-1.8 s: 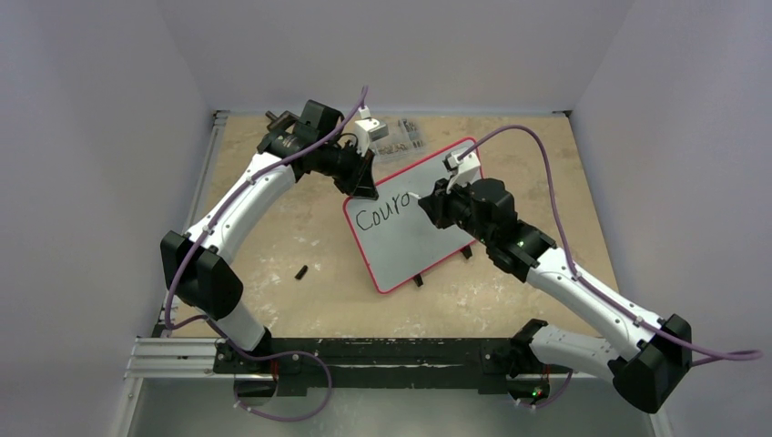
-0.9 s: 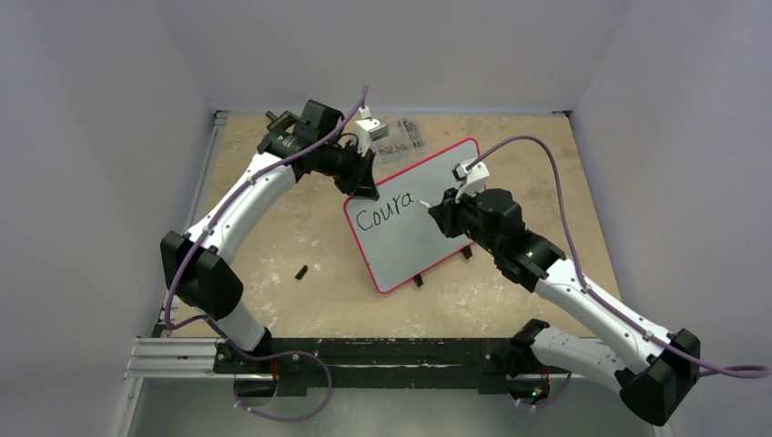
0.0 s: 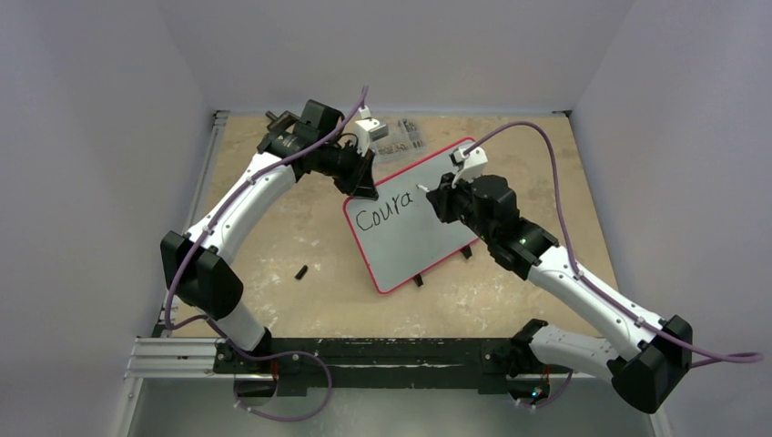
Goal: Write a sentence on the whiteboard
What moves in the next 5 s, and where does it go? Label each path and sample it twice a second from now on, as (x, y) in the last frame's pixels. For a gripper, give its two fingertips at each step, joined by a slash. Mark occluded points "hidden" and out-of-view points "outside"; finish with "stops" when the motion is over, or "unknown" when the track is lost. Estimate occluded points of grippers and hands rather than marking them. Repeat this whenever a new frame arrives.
white marker pen: (429, 194) (423, 203) (429, 205) (431, 195) (433, 202) (434, 213) (432, 209) (437, 202) (441, 196) (441, 192) (445, 190)
robot's right gripper: (431, 192)/(433, 191) (425, 199)/(427, 198) (432, 204)/(434, 203) (432, 191)/(435, 191) (434, 199)/(437, 198) (436, 210)/(438, 209) (431, 210)/(434, 209) (445, 192)/(448, 191) (442, 192)/(445, 191) (444, 189)/(448, 188) (447, 187)/(450, 186)

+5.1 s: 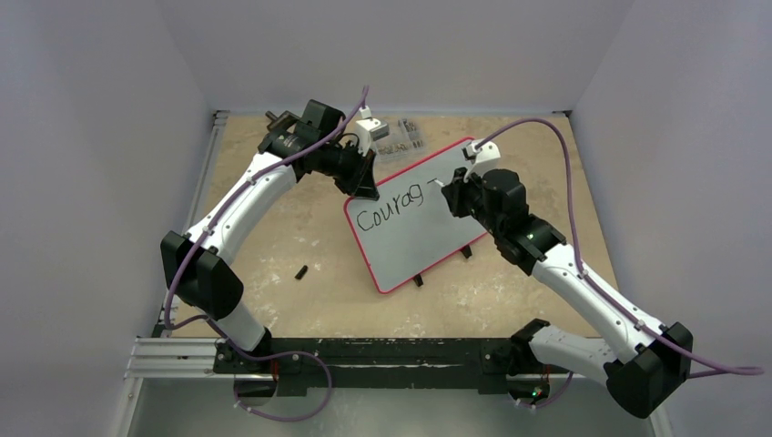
white marker pen: (445, 190) (440, 190) (441, 199) (452, 199) (459, 193) (449, 211) (441, 226) (451, 224) (460, 222) (443, 229) (423, 238)
robot's right gripper: (446, 188)/(449, 187) (440, 187)/(442, 187) (441, 200)/(444, 199) (452, 195)/(455, 194) (462, 190)/(465, 190) (448, 207)/(451, 206) (438, 225)/(440, 224) (446, 225)/(449, 224) (461, 220)/(464, 219) (445, 226)/(448, 225) (424, 235)/(426, 234)

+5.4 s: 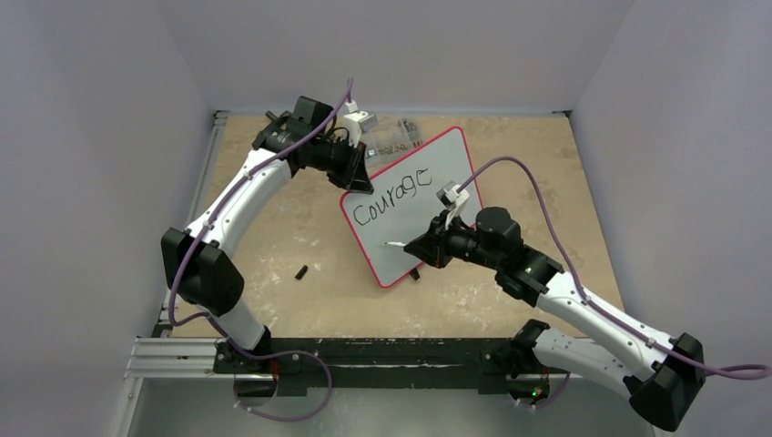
robot's right gripper: (407, 245)/(409, 243) (403, 246)/(404, 245) (393, 251)/(395, 249) (390, 250)/(391, 249) (395, 242)/(397, 240) (401, 235)/(403, 234) (395, 238)/(397, 236) (394, 240)/(396, 238) (399, 251)/(401, 250) (401, 244)/(404, 243) (406, 233)/(409, 232)

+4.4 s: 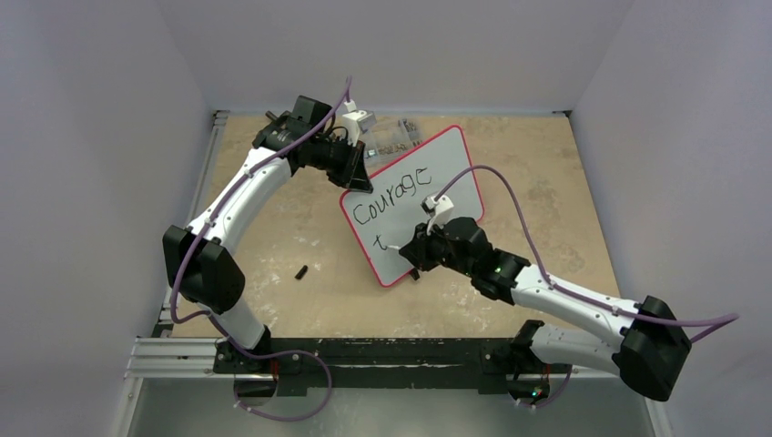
white marker pen: (402, 250) (406, 237) (406, 234) (405, 234) (408, 241) (409, 234) (406, 229) (411, 233) (415, 242) (414, 254) (409, 254)
robot's right gripper: (402, 249)/(405, 247) (405, 236)/(407, 235) (406, 232)/(409, 231) (405, 233)/(408, 232) (409, 240)/(411, 239) (414, 235)/(416, 234) (406, 228)/(408, 227) (407, 230)/(410, 229) (418, 243)/(420, 242) (413, 253)/(416, 252) (408, 252)/(411, 251)

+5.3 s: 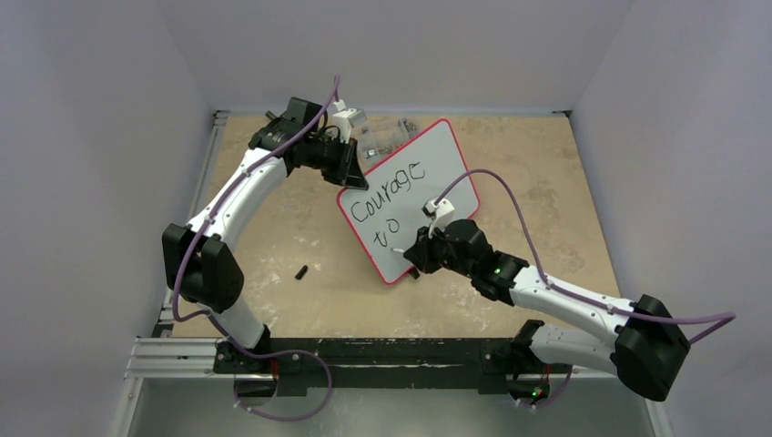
white marker pen: (408, 254) (409, 255) (411, 253) (410, 249) (408, 251) (414, 245) (415, 250) (419, 253) (420, 244) (422, 238) (426, 240)
robot's right gripper: (406, 252)/(409, 251) (408, 256)/(411, 255) (415, 253)/(417, 252) (410, 246)/(412, 245) (407, 249)/(410, 247) (414, 242)/(416, 241) (415, 248)/(418, 247) (419, 254)/(421, 253) (420, 238)/(423, 237) (424, 232)/(426, 231) (425, 239)/(428, 238)

